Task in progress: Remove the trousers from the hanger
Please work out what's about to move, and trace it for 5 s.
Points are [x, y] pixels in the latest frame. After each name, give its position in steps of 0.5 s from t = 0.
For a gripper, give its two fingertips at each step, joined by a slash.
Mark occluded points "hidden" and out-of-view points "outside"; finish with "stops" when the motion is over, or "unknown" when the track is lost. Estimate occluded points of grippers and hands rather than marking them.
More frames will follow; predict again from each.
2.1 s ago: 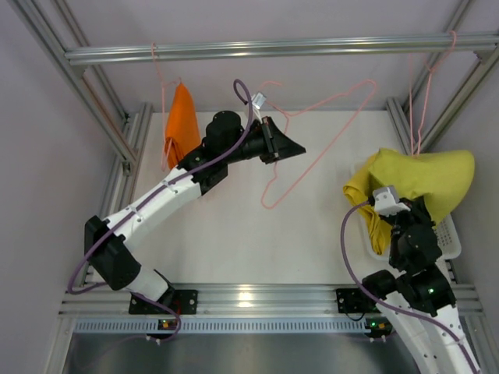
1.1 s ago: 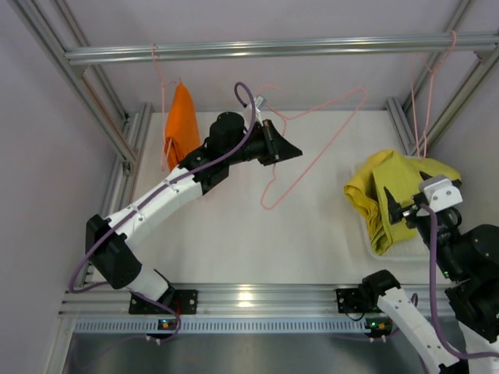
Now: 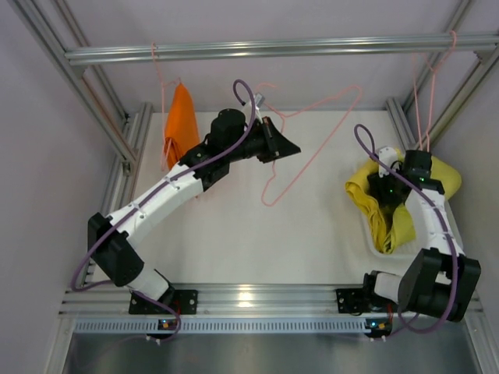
pink wire hanger: [304, 135] [303, 135] [296, 145] [288, 147] [285, 146] [285, 143] [289, 139] [296, 130] [307, 115] [314, 92] [314, 89]
robot's left gripper: [299, 150]/[299, 150] [298, 150]/[298, 150] [293, 158]/[294, 158] [279, 162]/[280, 162] [280, 156]/[281, 156] [282, 152]/[283, 152] [280, 153]/[289, 150] [268, 156]/[297, 151] [246, 141]/[273, 146] [235, 135]/[257, 139] [224, 133]/[246, 134]
robot's right gripper: [374, 199]/[386, 194] [367, 156]/[394, 142] [333, 165]/[351, 148] [283, 195]/[296, 184] [275, 190]/[286, 187] [274, 189]/[282, 188] [278, 187]/[279, 187] [290, 186]/[290, 186] [301, 170]/[302, 170] [310, 141]/[310, 141] [318, 139]/[318, 139]

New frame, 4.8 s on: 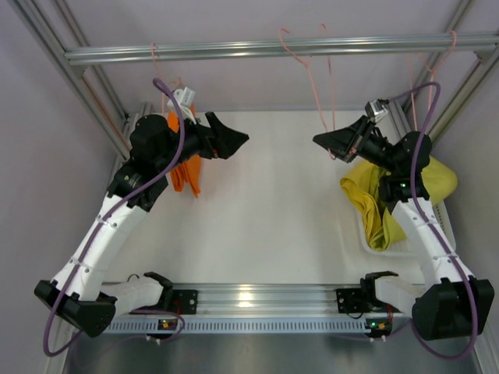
orange trousers: [182, 140] [182, 140] [182, 140] [182, 140] [182, 140] [185, 140] [187, 142] [185, 134] [202, 143] [213, 160] [201, 161]
pink wire hanger: [319, 87] [305, 94] [304, 96] [299, 96] [310, 98] [291, 97] [307, 98] [299, 96] [292, 97] [303, 99] [301, 99]
pink wire hanger: [166, 108] [166, 108] [166, 108] [166, 108] [166, 108] [170, 108] [172, 108] [175, 101] [186, 119] [195, 132] [192, 126]
robot's left gripper: [225, 133]/[247, 136] [221, 132]/[243, 132] [199, 125]/[220, 122] [145, 105]/[174, 100] [147, 119]/[160, 108] [172, 105]/[174, 99] [180, 98]/[179, 95] [183, 90]/[183, 90] [192, 92]/[192, 92] [214, 133]/[213, 133] [200, 112]/[200, 111]
robot's right gripper: [315, 136]/[315, 137] [320, 140]/[319, 141] [321, 145]/[326, 157] [323, 148]/[344, 141] [322, 155]/[344, 145] [321, 155]/[343, 145] [320, 154]/[341, 145] [320, 154]/[341, 145] [320, 156]/[341, 145] [294, 182]/[312, 159] [236, 191]/[256, 162]

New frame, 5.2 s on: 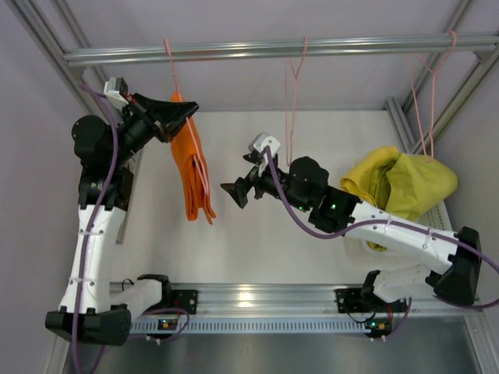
orange trousers: [191, 157] [198, 153] [197, 149] [195, 149] [199, 150] [202, 150] [200, 150] [204, 151] [205, 145] [208, 137] [220, 138]
pink wire hanger: [292, 98] [297, 99] [302, 99] [299, 99] [291, 98] [292, 98] [307, 100] [300, 99] [307, 99] [300, 99] [297, 99]
pink wire hanger: [187, 118] [186, 114] [186, 111] [186, 109] [187, 109] [189, 109] [190, 108] [191, 108] [190, 103] [189, 102] [201, 127]
robot's left gripper: [196, 103]/[196, 102] [195, 98]/[195, 97] [194, 94]/[194, 93] [195, 93]/[194, 92] [196, 92]/[196, 92] [198, 93]/[197, 92] [198, 92]/[197, 91] [200, 92]/[199, 91] [200, 88]/[200, 88] [196, 80]/[196, 79] [211, 123]/[211, 122]
robot's right gripper: [221, 184]/[242, 157] [208, 166]/[231, 138] [200, 163]/[224, 137] [197, 161]/[221, 135] [194, 166]/[217, 138] [195, 166]/[219, 139] [210, 154]/[235, 131] [204, 157]/[230, 134] [201, 150]/[227, 131] [208, 138]/[220, 130] [222, 126]/[224, 124]

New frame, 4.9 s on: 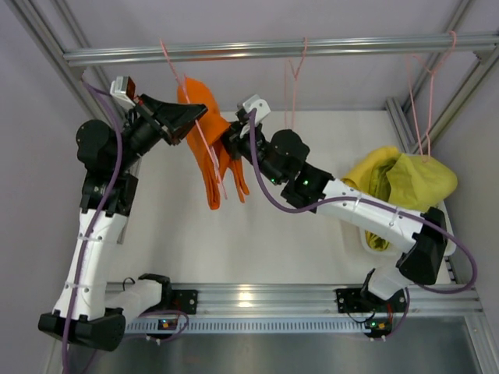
orange trousers: [211, 138] [247, 138] [349, 109] [469, 189] [415, 205] [395, 212] [390, 209] stops
pink wire hanger: [292, 98] [309, 100] hidden [307, 99] [297, 98] [300, 98] [309, 100] [292, 98] [307, 100] [297, 98] [294, 98]
pink wire hanger: [196, 118] [215, 152] [217, 163] [216, 161] [217, 156] [217, 147] [216, 150] [213, 140] [212, 116] [215, 101] [215, 95]
robot's left gripper: [205, 106]/[205, 105] [219, 149]/[219, 148] [220, 163]/[220, 163] [220, 160]/[221, 159] [221, 153]/[221, 152] [221, 145]/[221, 145] [223, 152]/[223, 152] [218, 148]/[219, 148] [218, 111]/[219, 111] [220, 97]/[221, 97] [217, 88]/[218, 87]
robot's right gripper: [215, 125]/[216, 123] [253, 101]/[255, 99] [411, 27]/[415, 26] outside [442, 166]/[444, 165] [434, 185]/[436, 184] [383, 199]/[398, 185] [380, 174]/[413, 149] [374, 167]/[406, 147] [373, 168]/[405, 148] [370, 171]/[401, 151]

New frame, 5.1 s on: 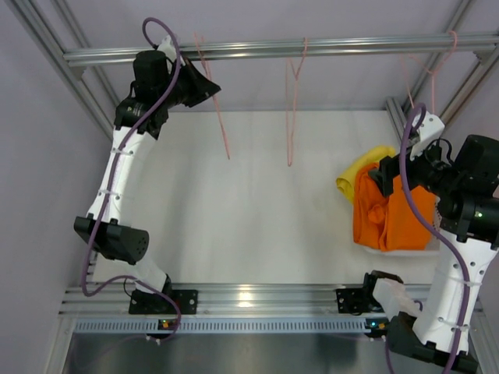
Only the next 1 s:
pink wire hanger: [293, 98] [309, 100] [296, 98]
pink wire hanger: [214, 94] [214, 95] [217, 104]
robot's left gripper: [218, 89]/[219, 89] [217, 88]/[219, 88] [206, 97]/[224, 88]

